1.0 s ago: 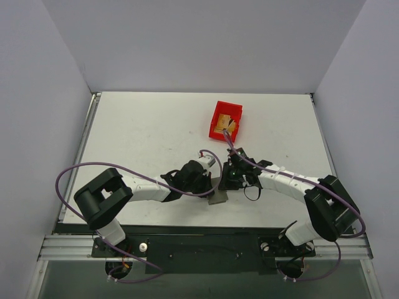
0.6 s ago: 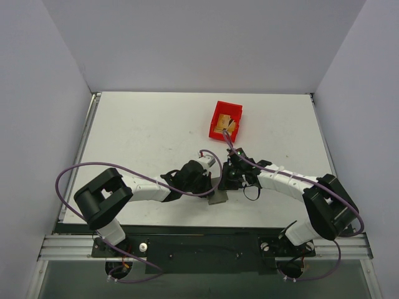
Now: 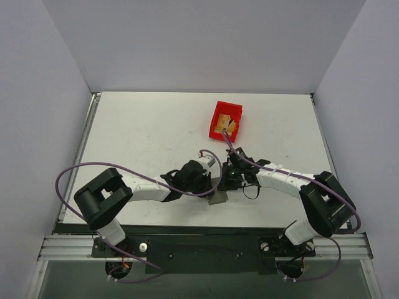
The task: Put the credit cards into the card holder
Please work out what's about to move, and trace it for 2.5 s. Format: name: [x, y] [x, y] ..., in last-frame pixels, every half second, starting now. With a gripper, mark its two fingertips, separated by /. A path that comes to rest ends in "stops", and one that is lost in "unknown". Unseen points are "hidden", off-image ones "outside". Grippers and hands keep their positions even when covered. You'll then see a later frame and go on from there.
robot's left gripper: [213, 192]/[213, 192] [213, 192]/[213, 192] [213, 192]/[213, 192] [213, 192]/[213, 192] [209, 182]/[209, 182] [157, 163]/[177, 163]
robot's right gripper: [218, 189]/[219, 189] [218, 188]/[219, 188] [218, 189]/[219, 189] [219, 190]/[219, 190] [222, 180]/[224, 180] [237, 162]/[254, 164]

